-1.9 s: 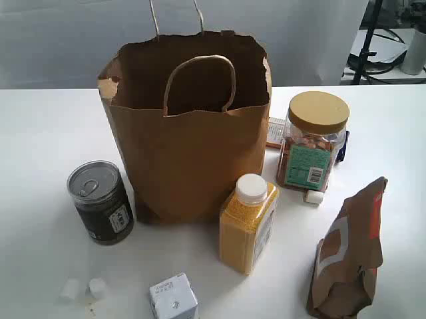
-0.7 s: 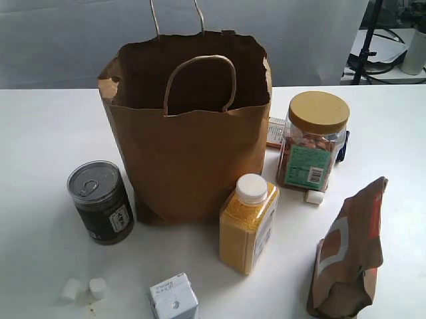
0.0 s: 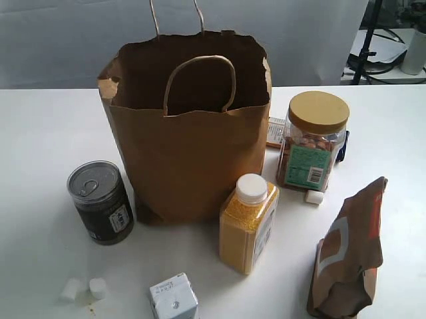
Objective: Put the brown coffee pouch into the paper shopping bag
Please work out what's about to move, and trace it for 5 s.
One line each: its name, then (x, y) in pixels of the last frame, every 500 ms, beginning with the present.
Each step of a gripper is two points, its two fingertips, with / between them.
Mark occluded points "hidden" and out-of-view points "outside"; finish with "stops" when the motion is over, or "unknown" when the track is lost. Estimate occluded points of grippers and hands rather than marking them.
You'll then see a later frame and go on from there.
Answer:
brown coffee pouch: (348, 251) (348, 251) (348, 251) (348, 251) (363, 214) (378, 177) (376, 132) (307, 57) (244, 17) (210, 26) (205, 31)
robot's right gripper: outside outside outside (359, 184)/(419, 196) (325, 233)/(381, 249) (338, 233)/(379, 245) outside outside outside (202, 18)/(234, 25) (198, 31)/(230, 38)

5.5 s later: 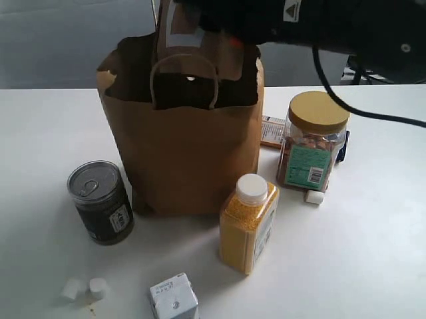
brown paper shopping bag: (182, 122) (179, 113) (175, 105) (174, 106) stops
robot's right gripper: outside/(226, 6) outside/(239, 8) outside outside outside outside outside outside outside stops

